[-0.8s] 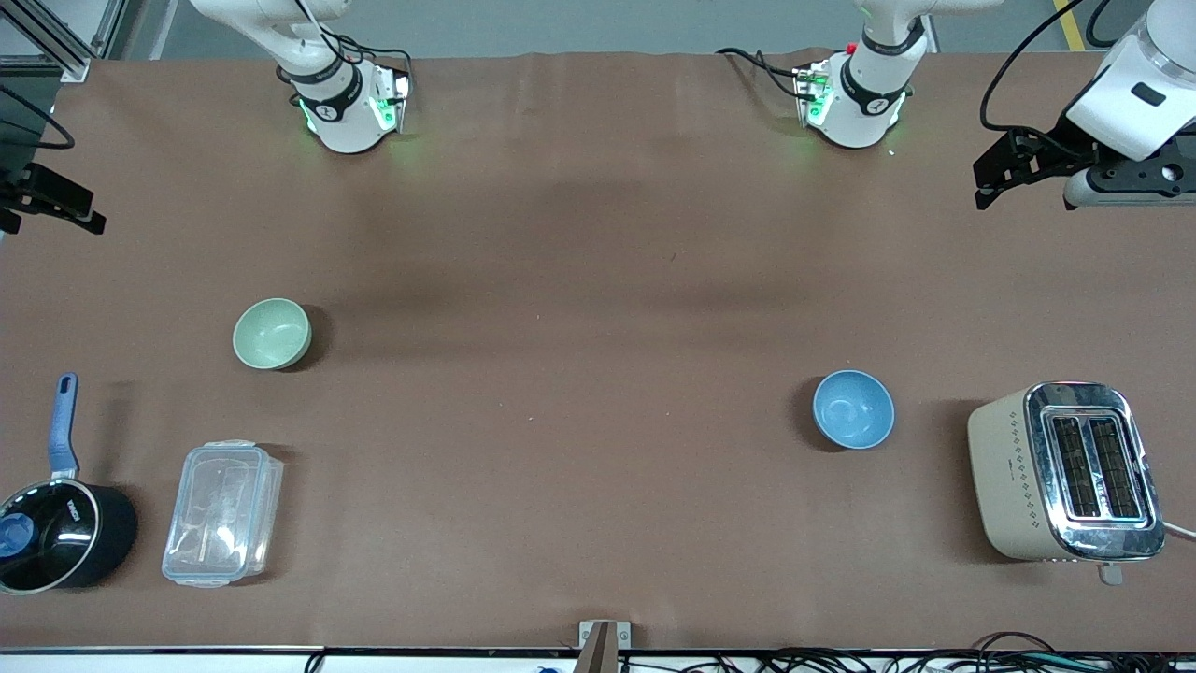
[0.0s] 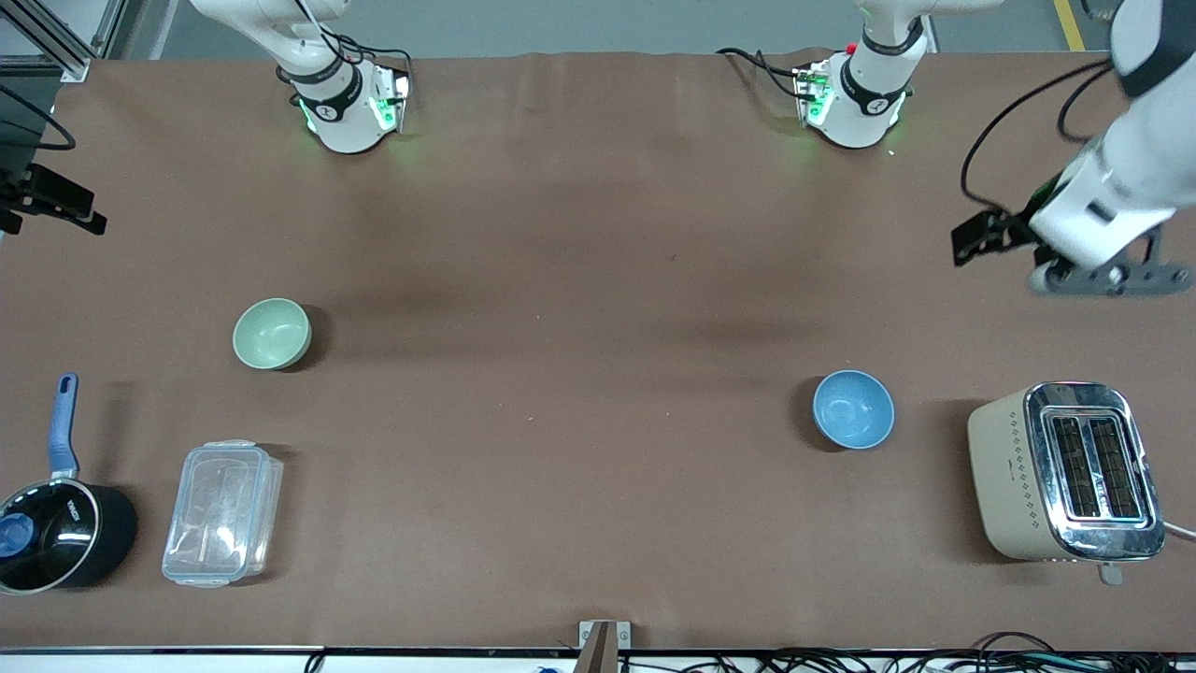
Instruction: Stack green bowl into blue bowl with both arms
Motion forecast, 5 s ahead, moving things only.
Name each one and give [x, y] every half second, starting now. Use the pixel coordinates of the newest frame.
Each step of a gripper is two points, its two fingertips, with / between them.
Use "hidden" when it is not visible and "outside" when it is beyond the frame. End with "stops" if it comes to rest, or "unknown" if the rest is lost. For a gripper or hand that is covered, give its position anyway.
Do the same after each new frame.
green bowl: [271, 333] [271, 333] [271, 333] [271, 333] [271, 333] [271, 333] [280, 335] [301, 339] [322, 343] [372, 338] [474, 317]
blue bowl: [854, 409] [854, 409] [854, 409] [850, 411] [811, 405] [692, 362] [599, 327] [584, 325] [569, 324] [559, 323] [559, 323]
robot's left gripper: [957, 262]/[1030, 263] [892, 353]/[952, 354] [865, 398]/[914, 397] [872, 409]/[893, 408] [852, 410]/[854, 409] [729, 360]/[731, 359] [613, 317]/[615, 317] [587, 323]/[596, 321] [614, 357]/[659, 345] [763, 365]/[829, 350] [927, 326]/[1007, 323]
robot's right gripper: [24, 227]/[102, 228] [33, 235]/[110, 236] [72, 276]/[138, 275] [143, 307]/[198, 304] [182, 323]/[231, 321] [208, 335]/[247, 329] [241, 337]/[258, 335] [246, 344]/[248, 344] [255, 346]/[256, 346] [340, 344]/[342, 344] [471, 308]/[474, 308]

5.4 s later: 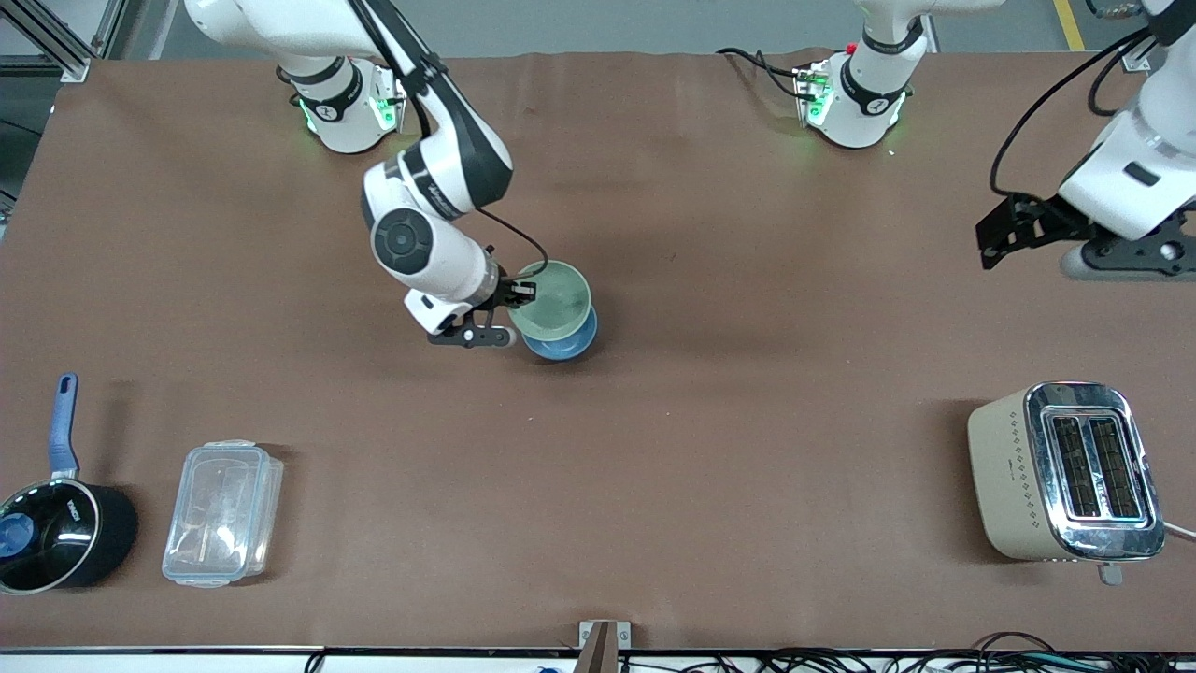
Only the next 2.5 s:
robot's left gripper: [988, 262]/[1074, 263] [1001, 231]/[1083, 233] [998, 233]/[1080, 234] [996, 234]/[1078, 235] [989, 233]/[1071, 236] [899, 256]/[974, 258]
robot's right gripper: [514, 302]/[516, 302] [521, 316]/[524, 317] [519, 325]/[522, 325] [484, 305]/[522, 308] [286, 326]/[343, 333] [137, 298]/[202, 306]

